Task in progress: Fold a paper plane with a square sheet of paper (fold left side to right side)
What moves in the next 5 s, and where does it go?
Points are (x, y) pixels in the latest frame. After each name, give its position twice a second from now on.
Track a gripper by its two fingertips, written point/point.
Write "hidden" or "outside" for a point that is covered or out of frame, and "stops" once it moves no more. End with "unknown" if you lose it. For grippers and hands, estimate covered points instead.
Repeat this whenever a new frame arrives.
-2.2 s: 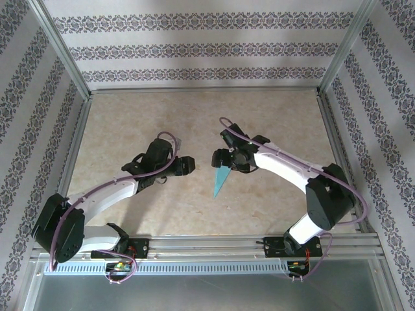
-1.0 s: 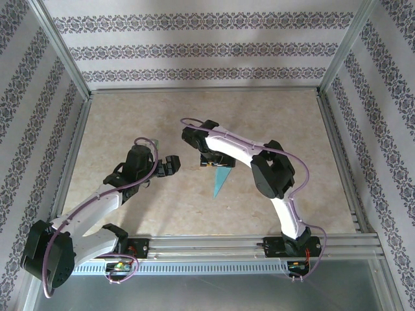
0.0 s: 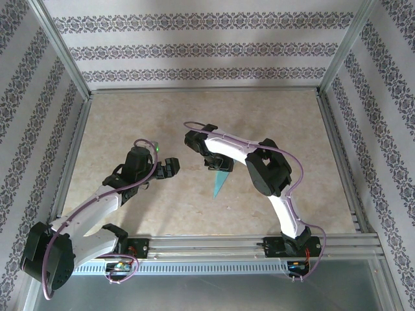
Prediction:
blue paper plane: (224, 167) (224, 167) (225, 160) (214, 155) (206, 159) (205, 161) (204, 163) (203, 165) stops
robot's left gripper: (156, 164)/(176, 163) (157, 166)/(177, 164) (163, 159)/(179, 155) (182, 157)/(189, 153) (193, 160)/(197, 157) (196, 161)/(200, 159) (198, 160)/(198, 160) (195, 161)/(195, 161) stops
robot's right gripper: (221, 168)/(230, 169) (228, 169)/(228, 169) (231, 157)/(232, 157) (216, 151)/(216, 151) (211, 157)/(211, 157) (211, 157)/(211, 158) (209, 160)/(210, 160) (214, 156)/(224, 159) (202, 174)/(211, 175) (200, 175)/(209, 176) (198, 176)/(207, 177)

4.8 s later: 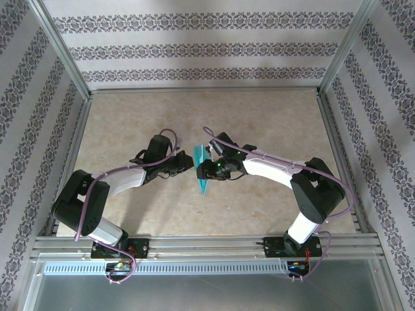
blue paper plane: (202, 167) (202, 167) (201, 168) (202, 167) (205, 161) (211, 142) stops
robot's left gripper: (195, 164)/(195, 164) (195, 164)/(195, 164) (195, 165)/(195, 164) (195, 165)/(195, 165) (183, 162)/(190, 159) (162, 166)/(171, 162) (163, 171)/(172, 167) stops
robot's right gripper: (199, 176)/(208, 177) (197, 175)/(205, 176) (201, 177)/(205, 177) (200, 178)/(202, 179) (204, 170)/(204, 170) (211, 147)/(212, 147) (212, 149)/(213, 149) (212, 150)/(214, 150) (210, 150)/(213, 150) (211, 153)/(214, 153) (211, 153)/(216, 153)

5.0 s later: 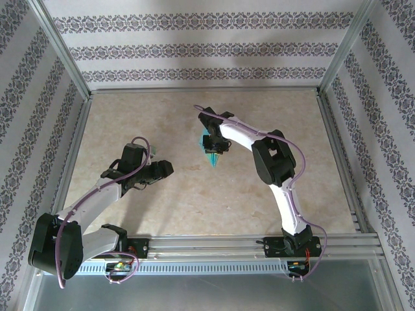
robot's left gripper: (164, 174)/(173, 170) (164, 174)/(173, 170) (164, 174)/(173, 170) (164, 173)/(173, 169) (164, 173)/(173, 168) (164, 173)/(173, 169) (164, 172)/(173, 168) (164, 172)/(173, 168) (164, 172)/(173, 168) (160, 160)/(171, 156) (136, 150)/(156, 144)
robot's right gripper: (211, 153)/(216, 153) (212, 151)/(220, 151) (212, 150)/(220, 151) (212, 150)/(221, 151) (212, 148)/(221, 149) (212, 147)/(222, 148) (212, 149)/(220, 150) (210, 150)/(218, 151) (209, 151)/(216, 152) (209, 141)/(221, 142) (245, 136)/(269, 140)

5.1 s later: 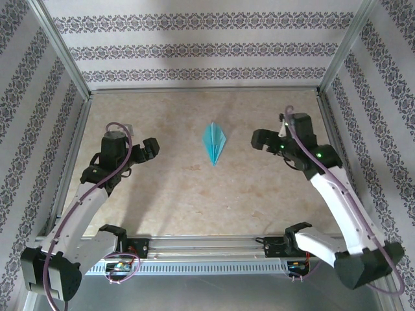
robot's left gripper: (133, 149)/(154, 143) (120, 152)/(144, 147) (120, 150)/(144, 147) (117, 150)/(141, 147) (114, 151)/(139, 148) (110, 154)/(134, 152) (117, 151)/(141, 151) (124, 151)/(147, 152) (119, 140)/(141, 139) stops
robot's right gripper: (256, 137)/(279, 143) (277, 151)/(301, 156) (279, 148)/(302, 153) (273, 144)/(295, 146) (271, 142)/(293, 144) stops

